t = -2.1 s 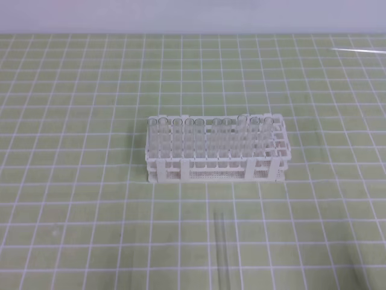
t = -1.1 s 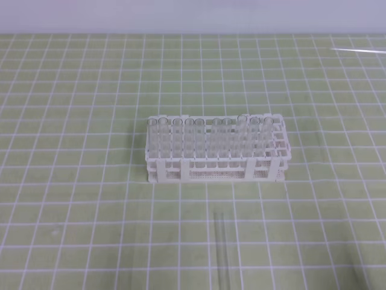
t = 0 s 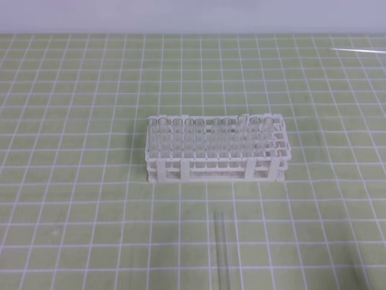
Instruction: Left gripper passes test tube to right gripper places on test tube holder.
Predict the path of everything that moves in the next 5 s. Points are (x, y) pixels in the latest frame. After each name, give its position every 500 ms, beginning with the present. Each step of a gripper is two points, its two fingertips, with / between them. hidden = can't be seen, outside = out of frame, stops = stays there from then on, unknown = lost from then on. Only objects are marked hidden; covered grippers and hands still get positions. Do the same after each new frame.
left gripper: outside outside outside outside (42, 257)/(65, 248) (147, 259)/(163, 243) (176, 269)/(197, 263) (205, 278)/(232, 283) (212, 283)/(239, 288) (207, 287)/(233, 289) (208, 288)/(224, 289)

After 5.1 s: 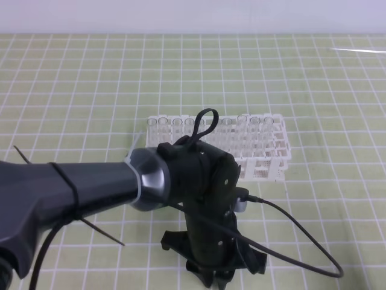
clear glass test tube: (220, 251) (226, 230) (232, 192) (231, 200) (230, 208) (229, 216) (245, 213) (272, 219) (289, 222) (299, 227) (306, 227)
left gripper: (208, 288)/(221, 289) (215, 256)/(230, 259) (213, 227)/(226, 238) (209, 227)/(221, 240) (205, 228)/(216, 242) (201, 228)/(211, 245) (222, 227)/(232, 243) (250, 238)/(261, 254) (269, 240)/(280, 257) (280, 246)/(290, 264) (288, 247)/(299, 266)
right gripper: outside outside outside outside outside outside outside outside (366, 230)/(385, 202) (335, 240)/(357, 205) (324, 242)/(345, 200)

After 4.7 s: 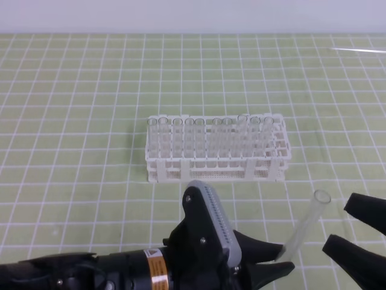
clear glass test tube: (303, 228) (308, 227) (328, 235) (332, 234) (334, 233) (334, 232) (331, 223) (316, 182) (301, 142) (288, 110) (286, 111)
left gripper: (284, 247)/(294, 266) (290, 247)/(302, 266) (309, 256)/(320, 276) (313, 254)/(324, 274) (312, 249)/(325, 274) (307, 241)/(326, 275) (293, 232)/(316, 270) (241, 216)/(263, 242) (189, 201)/(210, 214) (142, 189)/(163, 192) (120, 194)/(142, 197)
right gripper: (324, 246)/(346, 205) (324, 239)/(345, 197) (314, 230)/(331, 188) (316, 224)/(329, 193) (318, 219)/(329, 193) (319, 214)/(331, 190) (317, 203)/(328, 179) (301, 162)/(311, 141) (285, 121)/(293, 103) (272, 88)/(279, 72) (270, 89)/(276, 72)

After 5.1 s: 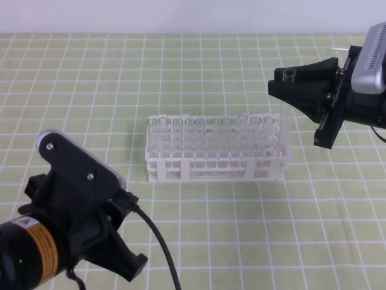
clear glass test tube: (286, 111) (286, 111) (300, 92) (323, 72) (327, 64) (306, 78) (299, 93) (293, 109) (283, 118) (278, 128) (276, 132)
right gripper: (269, 89)/(276, 72) (269, 89)/(276, 72) (277, 69)/(286, 53) (307, 40)/(321, 27) (321, 23)/(341, 15) (301, 36)/(320, 31) (297, 53)/(314, 48) (292, 69)/(307, 65) (280, 79)/(294, 74) (273, 92)/(286, 86) (270, 97)/(284, 92)

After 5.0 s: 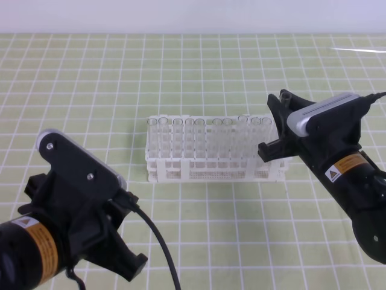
clear glass test tube: (276, 132) (276, 134) (277, 147) stops
right gripper: (270, 97)/(284, 92) (270, 98)/(286, 92) (270, 102)/(303, 91) (334, 105)/(349, 96) (385, 108)/(385, 100) outside outside outside outside outside outside

